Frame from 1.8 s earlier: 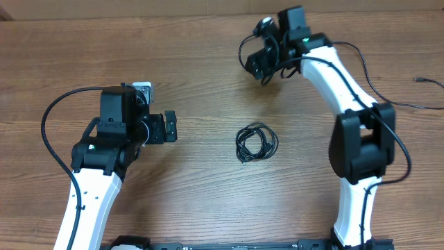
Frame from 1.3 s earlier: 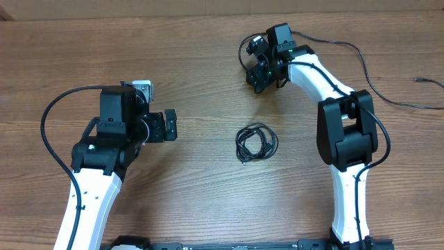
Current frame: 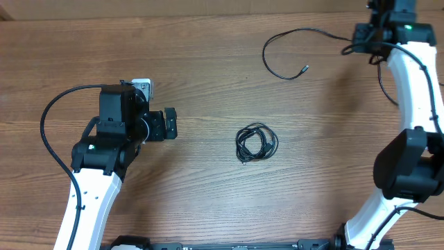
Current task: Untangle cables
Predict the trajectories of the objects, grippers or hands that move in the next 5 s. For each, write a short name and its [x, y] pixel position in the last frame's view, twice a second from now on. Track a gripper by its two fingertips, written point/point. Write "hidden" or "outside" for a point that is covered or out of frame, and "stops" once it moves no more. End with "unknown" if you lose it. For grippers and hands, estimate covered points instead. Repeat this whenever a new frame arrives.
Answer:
long black cable: [357, 58] [357, 58] [357, 58] [357, 58] [353, 54] [343, 51] [349, 54] [355, 57] [355, 57] [354, 55] [344, 45]
robot's right gripper: [360, 43]/[367, 43] [425, 66]/outside [427, 98]/outside [427, 111]/[434, 120] outside [411, 36]/[414, 37] [420, 49]/outside [432, 67]/outside [421, 94]/[441, 114] [422, 96]/[422, 96] [441, 23]/[441, 23]

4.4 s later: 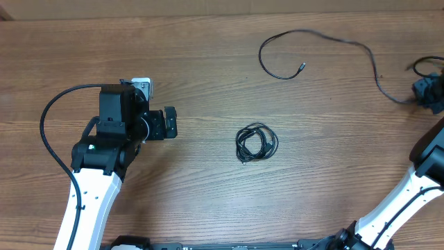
long black cable: [355, 58] [348, 44] [326, 46] [332, 47] [334, 47] [334, 47] [334, 47] [336, 47] [366, 37] [371, 37] [375, 36]
robot's right gripper: [420, 99]/[420, 99] outside [394, 24]/[402, 26] [399, 35]/[426, 51] [302, 32]/[325, 35] [251, 67]/[272, 57] [253, 79]/[264, 73] [259, 79]/[259, 79] [297, 54]/[297, 54] [348, 32]/[349, 31] [335, 39]/[356, 41]

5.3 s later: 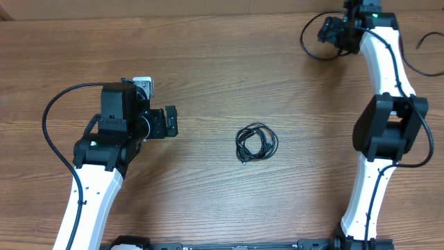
robot's right gripper: [319, 38]/[340, 44] [313, 50]/[330, 61] [324, 50]/[336, 56] [382, 46]/[402, 55] [424, 70]/[440, 84] [424, 71]/[437, 84] [424, 67]/[436, 80] [413, 63]/[426, 78] [412, 59]/[426, 75] [402, 46]/[419, 67] outside

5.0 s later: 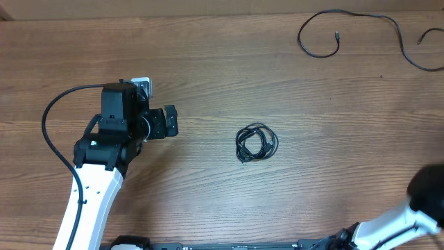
robot's left gripper: [140, 116]/[175, 112] [141, 127]/[175, 119] [145, 131]/[179, 123] [151, 132]/[184, 124] stops
robot's right gripper: outside [399, 46]/[416, 75] [287, 83]/[319, 87] [257, 116]/[278, 117] [245, 135]/[261, 138] [262, 127]/[279, 129] [262, 136]/[278, 134] [263, 137]/[276, 135] [266, 137]/[274, 136] [268, 137]/[273, 136] [267, 137]/[267, 137]

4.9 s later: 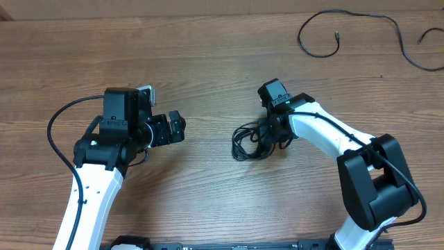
tightly coiled black cable: [250, 143] [242, 142] [241, 142] [241, 142] [241, 142] [241, 142] [238, 140] [224, 131] [230, 130] stops
thin looped black cable: [255, 140] [247, 137] [246, 138] [246, 136] [246, 136] [246, 136] [243, 133] [232, 118] [248, 112] [252, 107] [253, 106]
robot's left gripper: [151, 129]/[184, 122] [153, 129]/[185, 122] [153, 129]/[185, 122] [153, 129]/[185, 122] [153, 129]/[185, 122] [153, 129]/[185, 122] [153, 129]/[185, 122] [159, 125]/[190, 119] stops
robot's right gripper: [270, 139]/[270, 139] [240, 118]/[240, 118] [244, 119]/[254, 118] [260, 131]/[278, 129] [265, 133]/[271, 133] [264, 134]/[269, 133] [265, 134]/[265, 134] [240, 108]/[240, 108] [230, 107]/[231, 106] [256, 100]/[283, 102] [257, 111]/[281, 116]

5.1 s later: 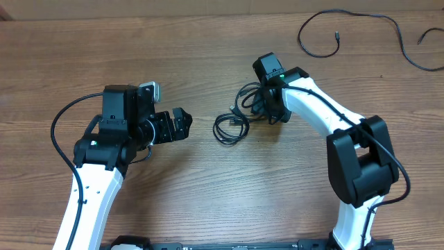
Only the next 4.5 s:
tightly coiled black cable: [231, 129] [231, 129] [231, 129] [234, 117] [237, 106] stops
thin looped black cable: [253, 106] [253, 105] [253, 105] [256, 89] [260, 73] [242, 55] [223, 75] [214, 81] stops
robot's left gripper: [159, 124]/[191, 118] [159, 124]/[191, 118] [160, 124]/[191, 118] [159, 124]/[191, 118] [159, 124]/[191, 118] [164, 121]/[194, 116] [183, 104]/[209, 108] [187, 99]/[208, 102] [192, 99]/[210, 100] [178, 107]/[199, 104]
robot's right gripper: [259, 112]/[277, 116] [260, 104]/[271, 106] [264, 103]/[272, 105] [268, 104]/[268, 104] [269, 74]/[269, 74] [253, 60]/[253, 60] [237, 67]/[237, 67] [229, 72]/[229, 72] stops

